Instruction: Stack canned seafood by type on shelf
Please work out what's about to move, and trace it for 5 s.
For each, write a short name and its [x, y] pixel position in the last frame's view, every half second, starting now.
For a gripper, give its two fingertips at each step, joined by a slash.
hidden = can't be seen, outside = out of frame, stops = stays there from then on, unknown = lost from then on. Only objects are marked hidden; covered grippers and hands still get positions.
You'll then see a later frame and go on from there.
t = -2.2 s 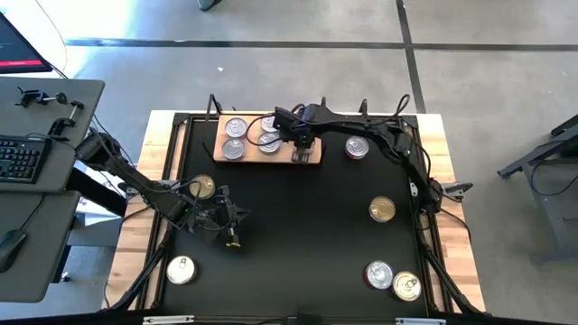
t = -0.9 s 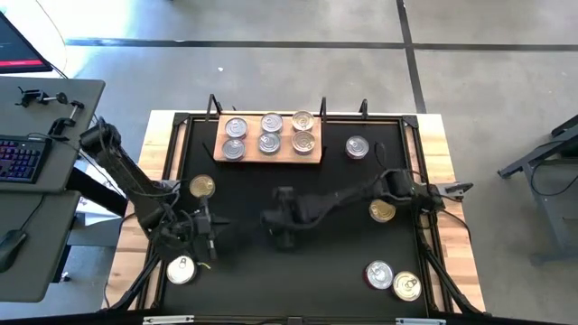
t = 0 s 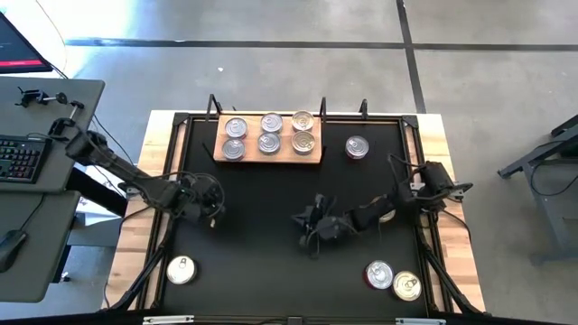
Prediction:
gold-lidded can: hidden [218, 191] [241, 216] [258, 233] [260, 233] [262, 233] [265, 231] [267, 230] [269, 214] [261, 170] [268, 122]
left gripper: [207, 183]/[207, 203] [213, 182]/[213, 202] [237, 209]/[236, 221] [252, 225]/[251, 235] [259, 224]/[256, 241] [264, 222]/[261, 244] [266, 221]/[264, 243] [263, 223]/[261, 242] [252, 227]/[251, 237] [246, 219]/[244, 223] [247, 222]/[245, 224]
right gripper: [292, 216]/[292, 218] [289, 211]/[289, 213] [289, 211]/[289, 214] [288, 216]/[288, 222] [285, 225]/[287, 238] [279, 230]/[284, 247] [269, 228]/[277, 246] [267, 223]/[273, 241] [270, 207]/[272, 225] [264, 162]/[262, 181] [271, 114]/[266, 135]

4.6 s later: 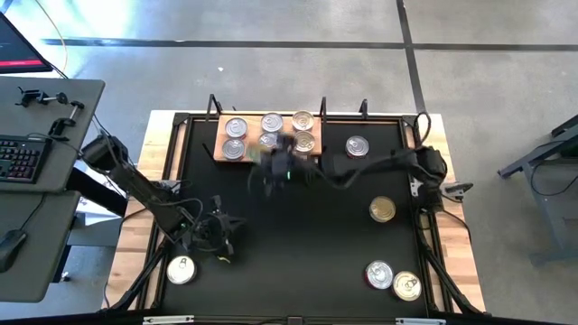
gold-lidded can: [258, 154] [270, 114] [270, 120] stops
silver-lidded red can: [377, 274] [377, 274] [377, 274] [377, 274] [377, 274] [377, 274] [377, 274] [377, 274] [377, 274] [374, 272] [358, 262]
left gripper: [247, 219]/[245, 223] [247, 222]/[245, 225] [247, 222]/[245, 225] [247, 222]/[245, 225] [247, 222]/[245, 225] [245, 224]/[243, 227] [244, 224]/[243, 226] [249, 217]/[247, 220] [241, 224]/[239, 228] [222, 237]/[220, 242] [229, 232]/[228, 236]
right gripper: [262, 146]/[259, 166] [274, 107]/[268, 127] [273, 112]/[269, 132] [271, 116]/[266, 137] [268, 120]/[263, 142] [297, 176]/[294, 189] [324, 223]/[323, 228] [334, 226]/[333, 230] [323, 216]/[319, 224] [324, 221]/[320, 231] [327, 227]/[322, 240]

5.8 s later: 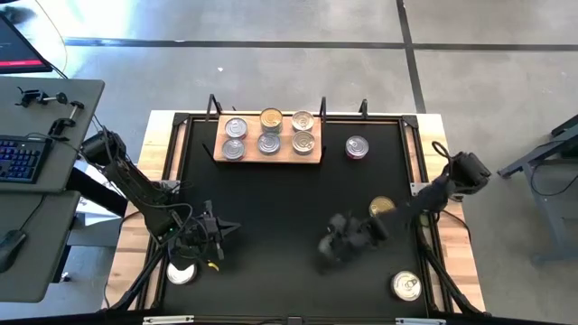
silver-lidded red can: [331, 246] [310, 224] [304, 222] [278, 215] [266, 213] [268, 212] [266, 211] [256, 201] [246, 172] [238, 135] [236, 127]
left gripper: [241, 225]/[240, 227] [243, 223]/[243, 226] [255, 215]/[254, 218] [264, 224]/[263, 228] [262, 220]/[259, 231] [264, 204]/[266, 223] [262, 201]/[270, 222] [250, 193]/[262, 210] [238, 167]/[254, 181] [234, 129]/[244, 147] [232, 120]/[241, 138]
right gripper: [332, 236]/[325, 255] [316, 216]/[309, 234] [320, 223]/[319, 231] [289, 209]/[288, 220] [287, 216]/[287, 220] [289, 225]/[289, 228] stops

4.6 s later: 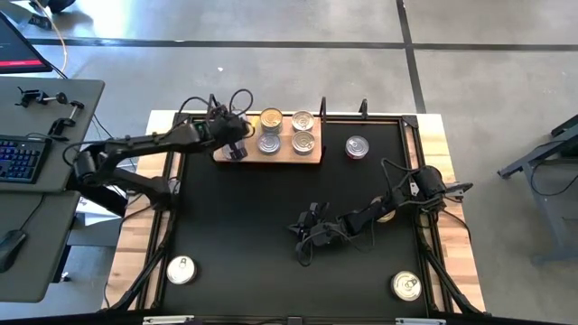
gold-lidded can: [382, 209] [382, 209] [382, 209] [382, 209] [382, 209] [382, 209] [382, 209] hidden hidden [334, 230] [321, 239]
left gripper: [233, 122]/[242, 140] [232, 120]/[241, 138] [233, 125]/[243, 144] [240, 144]/[247, 162] [260, 208]/[259, 214] [264, 219]/[263, 223] [267, 197]/[267, 200] [251, 221]/[250, 224] [257, 224]/[256, 227] [266, 229]/[266, 233] [273, 233]/[272, 240]
right gripper: [286, 227]/[287, 229] [286, 227]/[287, 229] [286, 227]/[287, 229] [288, 227]/[289, 230] [295, 226]/[294, 230] [292, 209]/[291, 216] [300, 181]/[294, 193] [348, 205]/[340, 230] [360, 214]/[351, 234] [337, 221]/[331, 241] [325, 230]/[323, 250]

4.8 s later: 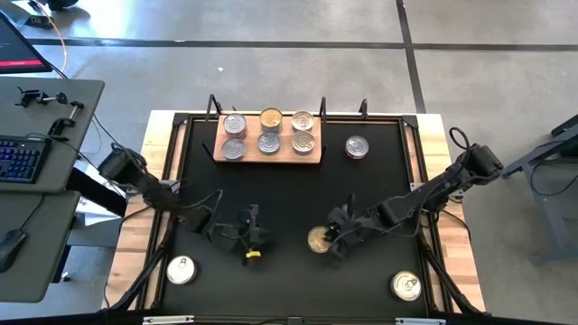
gold-lidded can: [321, 239] [321, 239] [275, 214] [273, 212] [273, 208] [272, 205] stops
left gripper: [272, 232]/[271, 237] [275, 235]/[275, 244] [275, 218]/[275, 237] [271, 206]/[276, 225] [270, 200]/[276, 220] [268, 200]/[276, 217] [266, 200]/[276, 214] stops
right gripper: [324, 229]/[321, 250] [326, 232]/[326, 249] [298, 217]/[296, 232] [296, 220]/[296, 227] [294, 223]/[294, 227] stops

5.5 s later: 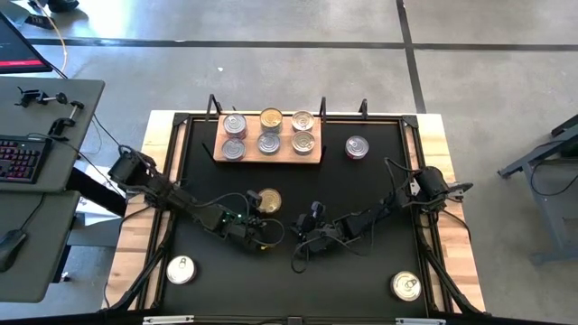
gold-lidded can: [268, 201] [269, 179] [269, 156] [268, 143] [268, 141] [268, 140] [268, 140] [268, 141] [268, 143] stops
left gripper: [261, 194]/[274, 212] [261, 172]/[274, 190] [262, 149]/[274, 168] [260, 136]/[272, 155] stops

